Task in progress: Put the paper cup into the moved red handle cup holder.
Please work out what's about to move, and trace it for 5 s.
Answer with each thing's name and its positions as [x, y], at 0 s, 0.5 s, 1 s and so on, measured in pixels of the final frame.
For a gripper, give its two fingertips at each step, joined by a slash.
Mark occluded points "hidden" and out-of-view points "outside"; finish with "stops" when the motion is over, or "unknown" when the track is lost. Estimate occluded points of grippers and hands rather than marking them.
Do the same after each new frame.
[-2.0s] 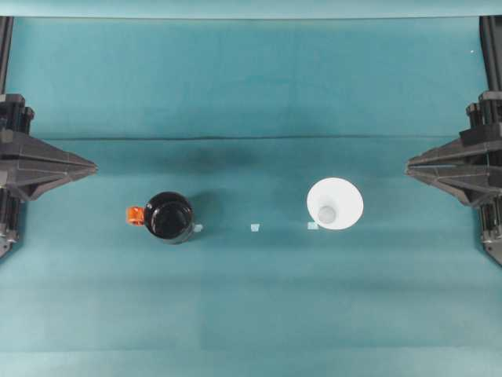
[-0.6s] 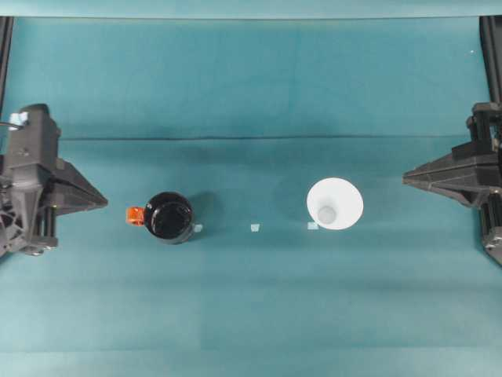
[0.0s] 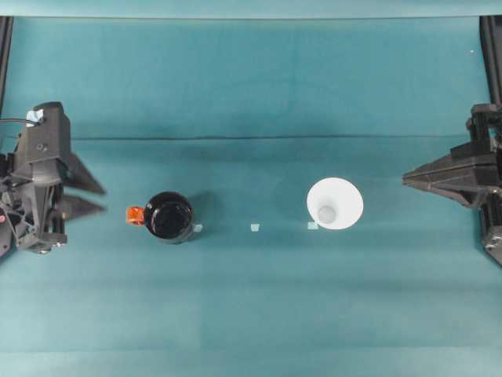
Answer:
black cup holder with red handle: [166, 218] [166, 218] [166, 218] [166, 218] [166, 218] [166, 218] [166, 218] [166, 218] [162, 206] [158, 195] [210, 190]
robot's left gripper: [113, 192]/[114, 212] [113, 180]/[116, 228] [130, 193]/[134, 239] [142, 199]/[143, 245] [146, 196]/[149, 240] [145, 194]/[148, 238] [147, 195]/[150, 239] [151, 203]/[152, 231] [151, 215]/[151, 228] [142, 192]/[141, 206] [180, 187]/[180, 202]

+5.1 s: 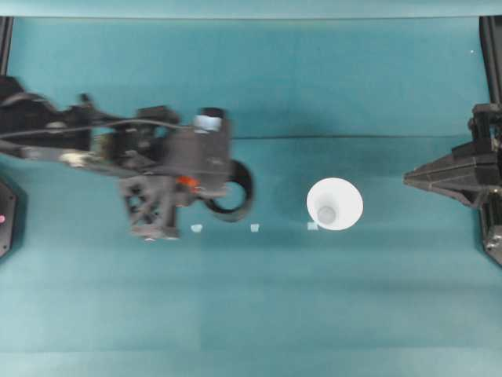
black cup holder with red handle: [221, 189] [252, 198] [249, 214] [250, 218] stops
robot's left gripper: [197, 186]/[196, 201] [232, 192]/[231, 207] [232, 208]/[230, 222] [234, 214]/[232, 227] [238, 214]/[236, 227] [235, 209]/[232, 233] [228, 197]/[223, 242] [187, 184]/[180, 234] [177, 185]/[170, 235] stops
robot's right gripper: [408, 177]/[408, 177] [409, 177]/[409, 177] [409, 174]/[409, 174] [409, 173]/[409, 173] [409, 173]/[409, 173] [409, 174]/[409, 174] [409, 177]/[409, 177] [401, 158]/[402, 155] [369, 198]/[389, 149] [342, 199]/[365, 153] [335, 206]/[360, 163]

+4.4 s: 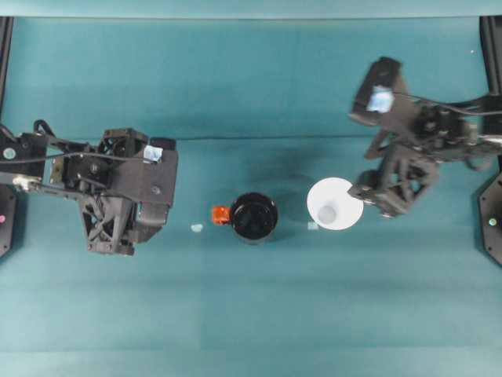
white paper cup: [335, 203] [335, 203] [335, 203] [335, 204] [333, 202] [319, 187] [286, 180] [258, 190] [254, 208] [254, 213] [259, 208]
robot's right gripper: [347, 198]/[370, 151] [335, 206]/[359, 163] [338, 207]/[362, 166] [345, 190]/[349, 184] [344, 191]/[344, 191] [333, 168]/[333, 168] [295, 157]/[295, 157] [265, 172]/[265, 171] [259, 189]/[259, 189] [259, 195]/[259, 195] [255, 206]/[262, 190]

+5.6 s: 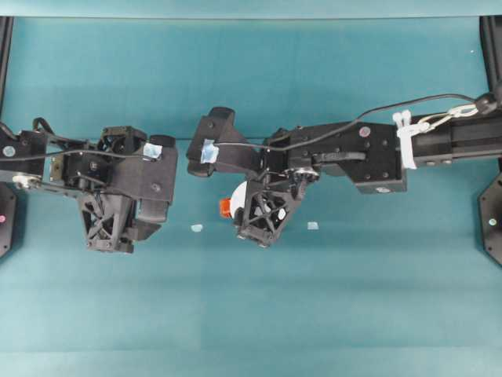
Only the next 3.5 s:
robot's left gripper: [173, 183]/[166, 233] [172, 183]/[166, 232] [171, 183]/[165, 232] [168, 182]/[161, 232] [168, 182]/[161, 231] [163, 182]/[156, 232] stops
robot's right gripper: [247, 220]/[262, 181] [250, 215]/[265, 176] [243, 204]/[258, 161] [245, 200]/[261, 155] [252, 201]/[266, 155] [269, 202]/[281, 156] [279, 199]/[291, 153] [287, 203]/[299, 157]

